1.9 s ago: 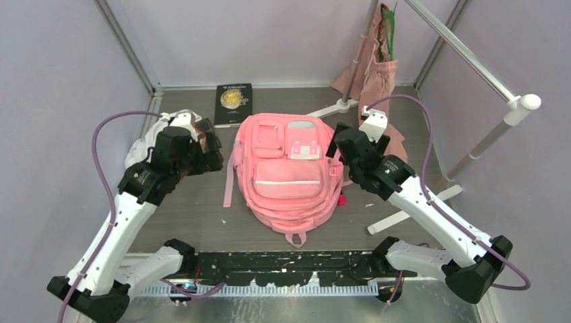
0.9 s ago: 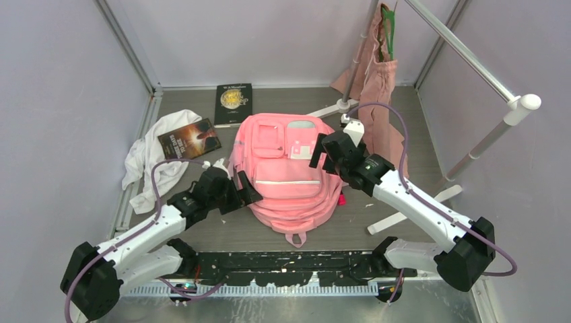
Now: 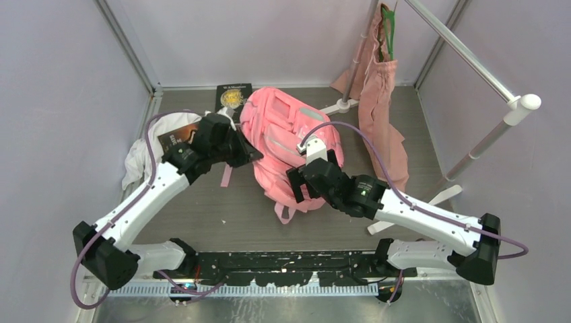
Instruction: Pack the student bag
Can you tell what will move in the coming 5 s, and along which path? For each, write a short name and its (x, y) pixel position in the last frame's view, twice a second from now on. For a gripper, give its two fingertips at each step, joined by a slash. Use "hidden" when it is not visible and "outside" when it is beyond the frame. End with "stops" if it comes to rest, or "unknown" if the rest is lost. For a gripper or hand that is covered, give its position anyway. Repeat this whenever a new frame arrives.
pink backpack: (291, 146) (298, 142) (296, 140) (303, 139) (303, 144) (303, 145) (303, 146) (302, 147) (303, 148) (292, 147) (289, 149)
blue book: hidden hidden hidden (273, 137) (275, 137) (275, 137) (275, 137) hidden (238, 153) (198, 162) (196, 163)
brown and orange book: (189, 141) (189, 141) (189, 141) (189, 141) (189, 141) (189, 141) (189, 141) (189, 141) (182, 141) (175, 141) (175, 141)
robot's left gripper: (259, 156)/(260, 155) (268, 149)/(269, 148) (251, 148)/(259, 143) (236, 154)/(247, 145) (239, 154)/(250, 144) (252, 142)/(259, 136) (260, 145)/(265, 139) (261, 137)/(262, 137) (223, 142)/(224, 141) (179, 138)/(179, 138) (197, 144)/(208, 139)
robot's right gripper: (295, 185)/(321, 172) (270, 179)/(296, 165) (280, 169)/(286, 166) (296, 160)/(303, 157) (289, 171)/(296, 168) (291, 172)/(298, 169) (290, 173)/(297, 170) (288, 174)/(295, 171) (295, 173)/(301, 170) (267, 169)/(273, 166) (276, 159)/(302, 151)

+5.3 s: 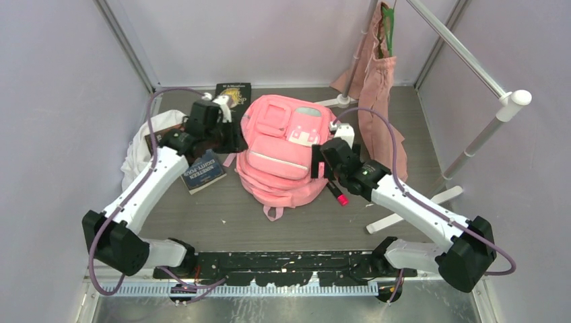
pink backpack: (286, 150) (288, 150) (288, 150) (289, 150) (291, 162) (292, 174) (292, 173) (291, 169) stops
pink and black highlighter: (337, 194) (337, 194) (336, 194) (333, 198) (336, 192) (344, 184) (349, 185) (344, 187) (328, 188) (306, 177) hidden
robot's left gripper: (237, 146)/(248, 146) (257, 159)/(268, 162) (255, 167)/(266, 168) (254, 174)/(265, 175) (276, 194)/(286, 196) (287, 192)/(298, 200) (295, 191)/(301, 204) (298, 187)/(298, 188) (290, 162)/(291, 163) (297, 164)/(298, 165) (297, 160)/(298, 161)
robot's right gripper: (315, 167)/(343, 166) (329, 187)/(352, 191) (329, 192)/(345, 193) (326, 197)/(334, 197) (331, 186)/(339, 187) (340, 179)/(349, 180) (346, 180)/(355, 181) (345, 180)/(354, 181) (325, 185)/(332, 188) (302, 170)/(307, 175) (298, 166)/(307, 175)

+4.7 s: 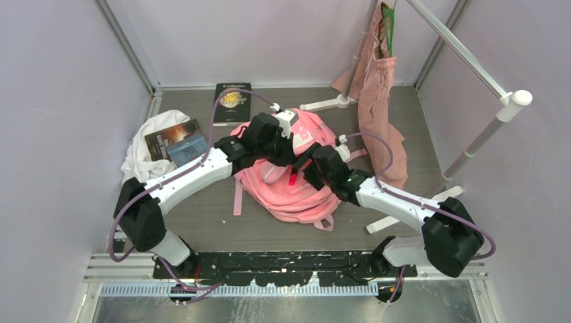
robot's left gripper: (295, 159)/(296, 159) (300, 162)/(310, 167) (264, 167)/(275, 171) (259, 180)/(268, 184) (261, 179)/(266, 180) (261, 183)/(267, 183) (263, 189)/(267, 189) (254, 182)/(263, 183) (256, 172)/(259, 172) (259, 178)/(261, 178) (264, 190)/(267, 191)
robot's right gripper: (291, 162)/(304, 176) (316, 176)/(317, 177) (309, 178)/(313, 179) (301, 184)/(307, 185) (303, 185)/(309, 186) stops

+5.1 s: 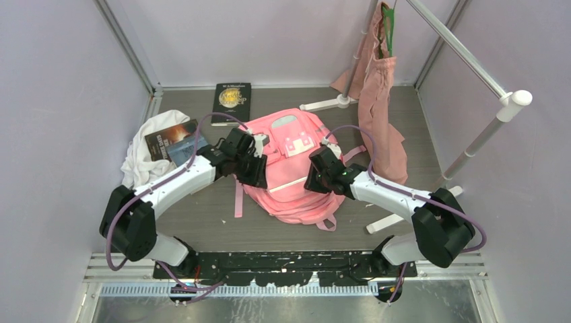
robot's left gripper: (261, 184)/(266, 186) (255, 180)/(259, 181) (259, 183)/(263, 184) (263, 190)/(265, 191) (250, 176)/(253, 177) (255, 180)/(257, 179) (253, 185)/(256, 184) (252, 185)/(255, 185) (252, 185)/(254, 185) (252, 186)/(254, 186) (250, 176)/(252, 176)
robot's right gripper: (305, 186)/(311, 187) (306, 185)/(311, 187) (306, 185)/(311, 187) (306, 186)/(311, 187) (290, 185)/(296, 185) (270, 195)/(274, 194) (260, 189)/(266, 188) (258, 187)/(265, 185) (260, 189)/(269, 185) (260, 195)/(270, 192) (265, 194)/(276, 190)

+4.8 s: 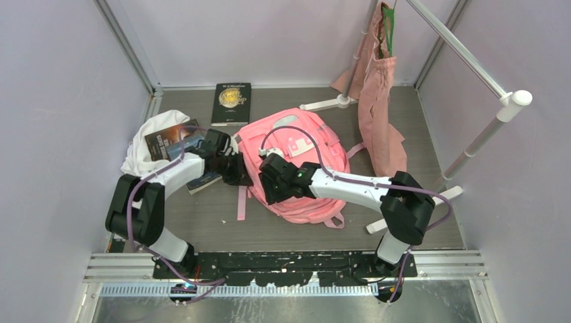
robot's left gripper: (251, 184)/(253, 183) (253, 175)/(255, 174) (254, 180)/(256, 180) (254, 181)/(256, 180) (255, 180)/(256, 180) (249, 167)/(250, 167) (251, 170)/(254, 169) (263, 179)/(265, 178) stops
robot's right gripper: (268, 199)/(278, 195) (259, 190)/(271, 186) (256, 188)/(267, 183) (257, 191)/(269, 187) (277, 197)/(289, 192) (263, 188)/(266, 187) (272, 199)/(279, 195) (272, 199)/(281, 195) (278, 190)/(282, 188) (279, 191)/(279, 191) (287, 197)/(287, 197)

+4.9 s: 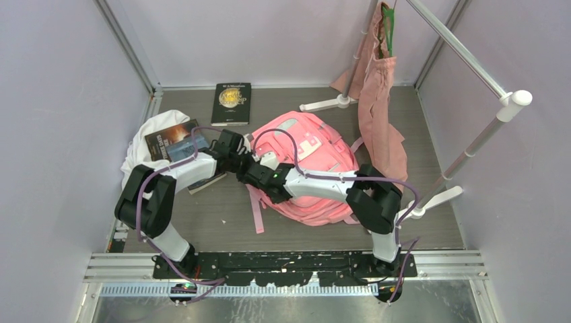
robot's left gripper: (264, 182)/(267, 181) (264, 182)/(266, 181) (264, 182)/(267, 182) (268, 183)/(271, 183) (269, 183)/(272, 182) (269, 183)/(272, 183) (270, 183)/(272, 182) (272, 182)/(274, 181) (271, 182)/(274, 182) (275, 192)/(281, 191) (282, 200)/(291, 197)
robot's right gripper: (285, 195)/(285, 195) (303, 204)/(303, 204) (294, 201)/(302, 201) (286, 201)/(296, 205) (287, 203)/(296, 209) (289, 202)/(298, 208) (294, 202)/(297, 204) (309, 203)/(309, 203) (300, 206)/(312, 209) (296, 204)/(305, 206) (305, 205)/(306, 205)

